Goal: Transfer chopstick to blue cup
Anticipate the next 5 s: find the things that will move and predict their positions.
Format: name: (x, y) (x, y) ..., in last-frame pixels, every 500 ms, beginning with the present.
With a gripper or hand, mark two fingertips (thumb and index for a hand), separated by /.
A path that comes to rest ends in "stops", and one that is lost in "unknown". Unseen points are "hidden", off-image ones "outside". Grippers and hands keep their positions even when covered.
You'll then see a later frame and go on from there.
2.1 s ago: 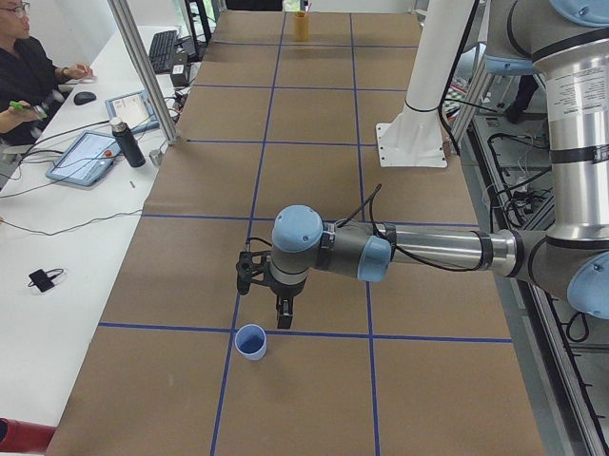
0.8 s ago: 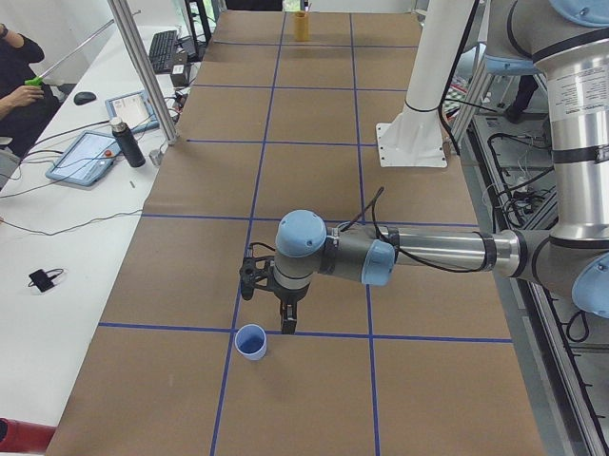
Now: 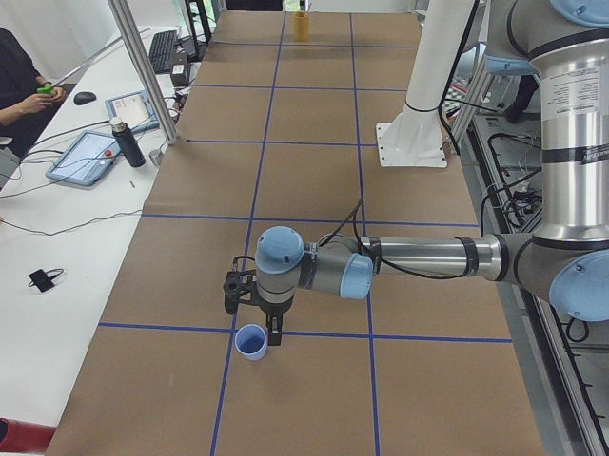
blue cup: (250, 342) (250, 342) (250, 342) (250, 342) (250, 342) (250, 342) (248, 329) (242, 293) (234, 240) (227, 188) (241, 152)
hand on the left: (49, 95)/(53, 100) (53, 101)/(58, 105) (56, 105)/(61, 108) outside outside outside outside outside outside outside outside
robot's left gripper: (257, 358)/(258, 322) (234, 369)/(235, 332) (233, 367)/(235, 332) (245, 371)/(247, 336) (254, 372)/(256, 339) (259, 369)/(260, 345) (255, 350)/(255, 345) (243, 311)/(243, 310) (219, 257)/(219, 256) (219, 196)/(218, 195) (248, 145)/(247, 144)

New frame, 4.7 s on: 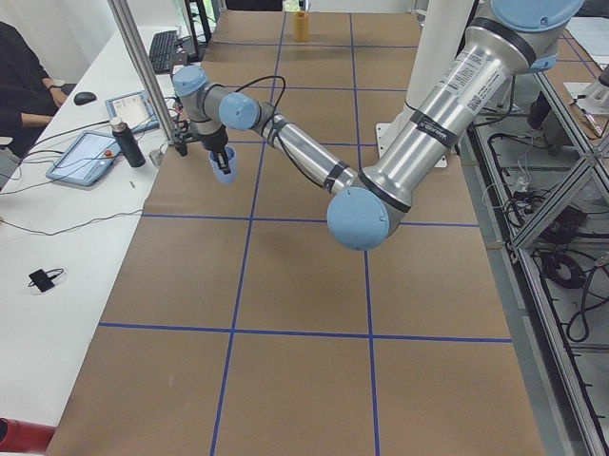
blue cup: (224, 165) (253, 142) (274, 127) (277, 129) stops
robot's left gripper: (229, 171)/(228, 170) (264, 136)/(263, 135) (279, 132)/(279, 132) (283, 133)/(283, 133) (283, 135)/(282, 133) (278, 127)/(274, 115) (270, 116)/(265, 99) (270, 122)/(264, 105) (261, 125)/(257, 107) (246, 131)/(244, 112) (234, 141)/(235, 121)
robot's right gripper: (302, 11)/(302, 5) (303, 12)/(303, 6) (303, 12)/(302, 7) (302, 12)/(302, 7) (302, 12)/(301, 6) (301, 11)/(301, 6) (303, 5)/outside (301, 5)/(303, 0) (303, 4)/(313, 3) (302, 2)/(316, 1) (300, 8)/(315, 8)

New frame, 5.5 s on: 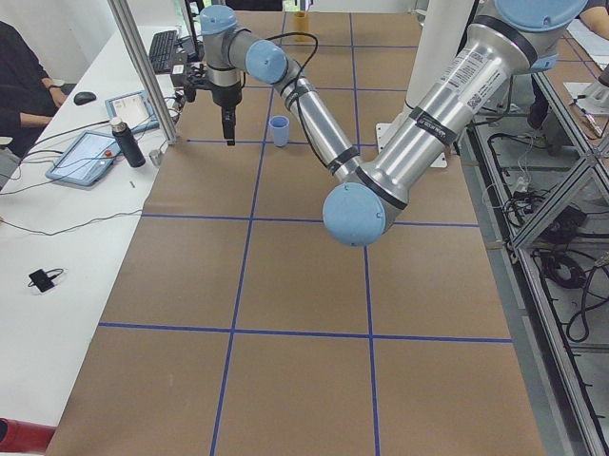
pink chopstick: hidden hidden hidden hidden hidden hidden hidden hidden (274, 21) (271, 43) (273, 67)
robot's left gripper: (231, 145)/(232, 125) (231, 145)/(232, 124) (232, 144)/(233, 123) (233, 143)/(234, 122) (233, 143)/(234, 122) (233, 144)/(234, 123) (235, 144)/(236, 122) (233, 146)/(233, 125) (202, 181)/(207, 157) (183, 250)/(190, 220) (186, 276)/(193, 245)
robot's right gripper: (298, 13)/(311, 12) (302, 15)/(308, 14) (305, 16)/(309, 15) (306, 15)/(308, 15) (303, 12)/(305, 11) (302, 2)/(303, 2) outside outside outside (286, 31)/(287, 31) (290, 55)/(292, 55)

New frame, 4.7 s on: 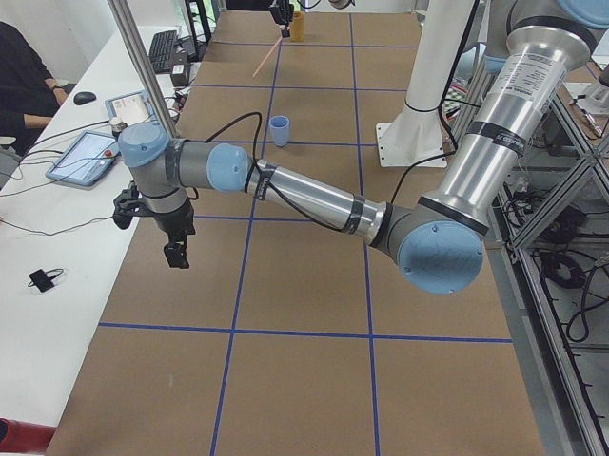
pink chopstick: (268, 56) (277, 75) (286, 95) (287, 104) (287, 111) (287, 118) stops
robot's left gripper: (185, 266)/(191, 235) (187, 279)/(193, 247) (186, 283)/(192, 251) (185, 283)/(191, 251) (185, 283)/(191, 251) (186, 284)/(192, 252) (183, 285)/(191, 253) (194, 301)/(204, 268) (213, 321)/(220, 287) (224, 331)/(230, 297) (225, 333)/(231, 298)
robot's right gripper: (285, 41)/(287, 41) (295, 67)/(296, 67) (302, 81)/(303, 80) (300, 86)/(301, 85) (295, 96)/(296, 95) (291, 96)/(296, 93) (274, 62)/(282, 58) (275, 35)/(276, 26) (286, 23)/(287, 14) (291, 17)/(293, 8) (295, 10)/(297, 2)

